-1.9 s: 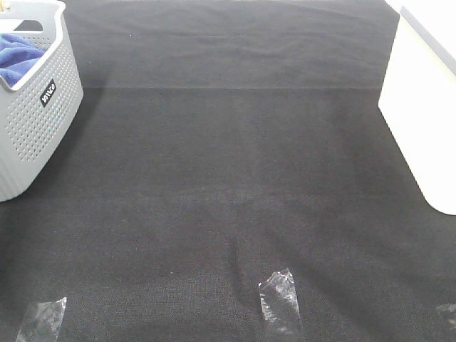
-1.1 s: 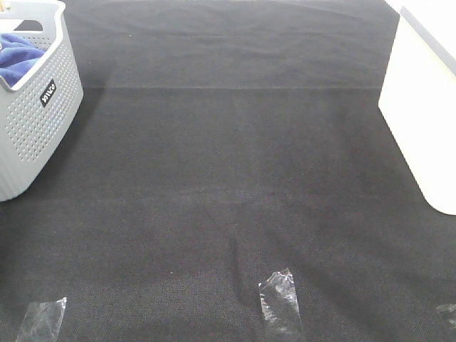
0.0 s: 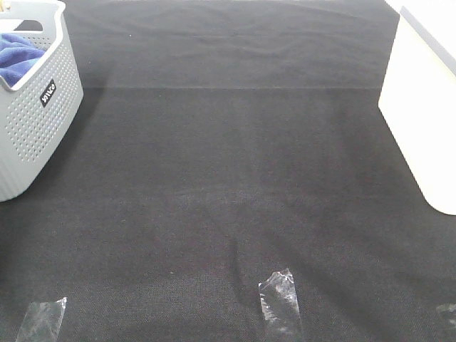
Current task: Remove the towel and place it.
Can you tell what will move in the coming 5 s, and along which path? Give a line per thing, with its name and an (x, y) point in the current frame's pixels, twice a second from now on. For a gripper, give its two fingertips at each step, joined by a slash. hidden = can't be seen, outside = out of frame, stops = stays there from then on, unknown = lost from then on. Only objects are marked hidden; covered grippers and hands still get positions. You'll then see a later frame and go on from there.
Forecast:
blue towel: (16, 60) (16, 60) (16, 60) (16, 59) (17, 50) (17, 40) (66, 33) (106, 50) (111, 52) (114, 57) (113, 59)
right gripper: outside outside outside outside outside outside (366, 80)/(406, 47) (322, 45)/(343, 16) (225, 45)/(240, 17) (186, 45)/(200, 20) (162, 82)/(184, 47)

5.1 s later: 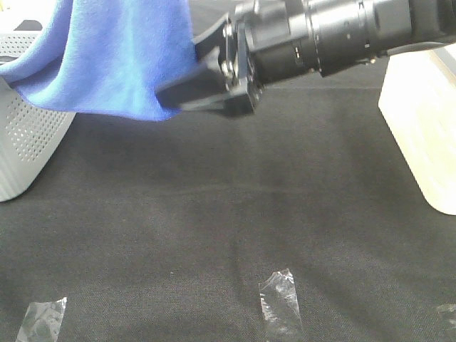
blue towel: (113, 60) (113, 58) (118, 54) (125, 48) (116, 44) (216, 61) (247, 63) (225, 53) (210, 46) (216, 48) (219, 50)
right gripper: (155, 94)/(181, 56) (163, 93)/(175, 75) (178, 79)/(181, 73) (198, 66)/(201, 61) outside outside outside outside outside outside outside

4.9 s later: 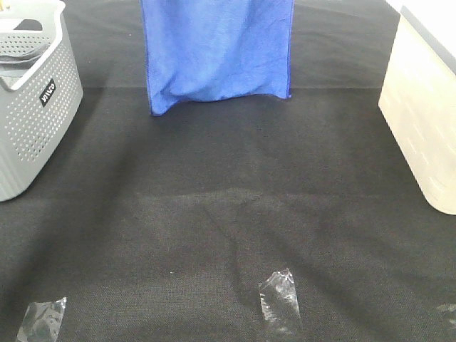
blue towel: (217, 48) (227, 53) (237, 58) (240, 57) (232, 57) (220, 67) (225, 90) (228, 158) (226, 217) (225, 241) (227, 246)
right gripper: outside outside outside outside outside outside (435, 47)/(437, 43) (443, 128)/(446, 124) (438, 229)/(441, 225) (425, 307)/(428, 304) outside

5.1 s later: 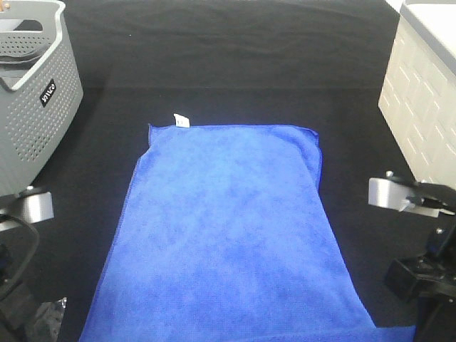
left gripper: outside outside outside outside outside outside (64, 207)/(118, 205) (83, 125)/(127, 121) (117, 120)/(156, 113) (125, 129)/(162, 123) (121, 137)/(157, 133)
right gripper: outside outside outside outside outside outside (356, 164)/(396, 172) (341, 97)/(374, 108) (323, 104)/(354, 114) (317, 116)/(348, 125) (319, 114)/(351, 122)

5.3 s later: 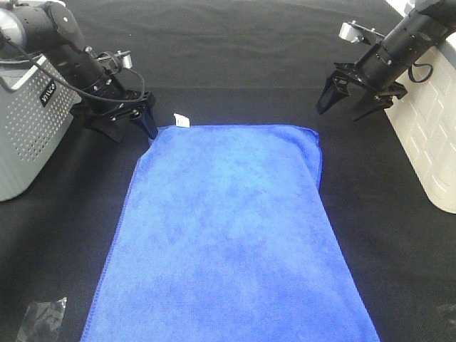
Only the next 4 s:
left gripper: (118, 141)/(154, 138) (121, 140)/(156, 136) (126, 139)/(160, 134) (145, 140)/(180, 135) (155, 141)/(191, 136) (157, 141)/(192, 137) (158, 141)/(191, 137) (168, 146)/(178, 146) (168, 135)/(172, 136)
right gripper: (319, 113)/(353, 120) (309, 129)/(342, 134) (307, 129)/(339, 135) (305, 128)/(336, 135) (285, 130)/(318, 134) (282, 134)/(311, 133) (299, 138)/(307, 136) (306, 138)/(310, 137) (309, 136)/(313, 135)

